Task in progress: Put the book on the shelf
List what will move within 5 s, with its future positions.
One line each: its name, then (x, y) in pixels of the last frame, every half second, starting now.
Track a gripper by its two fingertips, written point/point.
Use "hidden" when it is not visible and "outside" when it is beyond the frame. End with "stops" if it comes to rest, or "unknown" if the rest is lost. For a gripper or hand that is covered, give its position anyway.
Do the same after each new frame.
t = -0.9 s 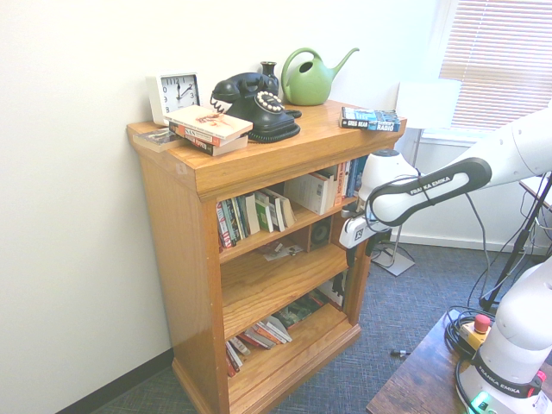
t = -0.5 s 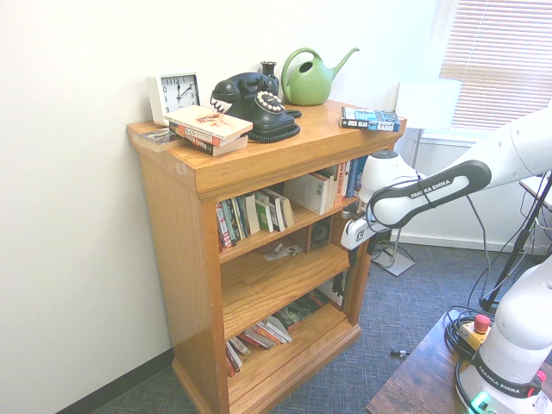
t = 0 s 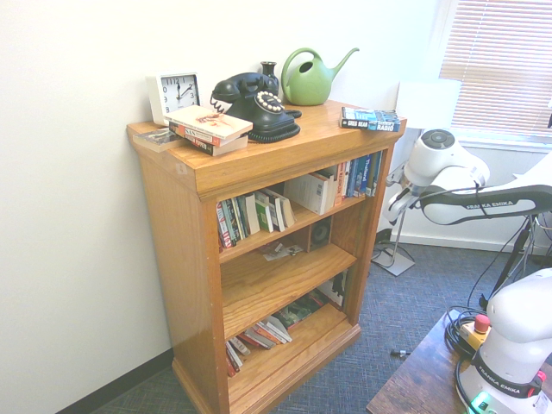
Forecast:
blue paperback book: (370, 119) (370, 119) (370, 119) (370, 119) (370, 119) (370, 119) (370, 119) (370, 119) (369, 119) (370, 119) (384, 136)
robot gripper: (386, 228)/(396, 211) (409, 189)/(415, 166) (413, 151)/(419, 124) (405, 139)/(409, 110) (392, 136)/(395, 107) (384, 135)/(387, 106) (378, 135)/(381, 106) (377, 131)/(379, 109) (378, 126)/(379, 114) (378, 124)/(380, 114) (393, 143)/(396, 134)

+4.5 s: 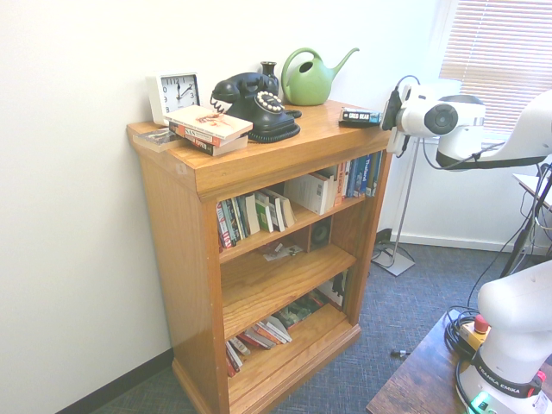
blue paperback book: (368, 117) (382, 135) (396, 152) (384, 174) (356, 195) (338, 204) (330, 204) (318, 201) (304, 198) (297, 197) (292, 198)
robot gripper: (377, 122)/(379, 112) (392, 141)/(394, 132) (406, 159)/(410, 152) (393, 182)/(398, 176) (365, 202)/(370, 196) (347, 211)/(352, 205) (338, 211)/(343, 205) (324, 207)/(330, 201) (310, 203)/(315, 197) (302, 203)/(308, 196) (295, 204)/(306, 195)

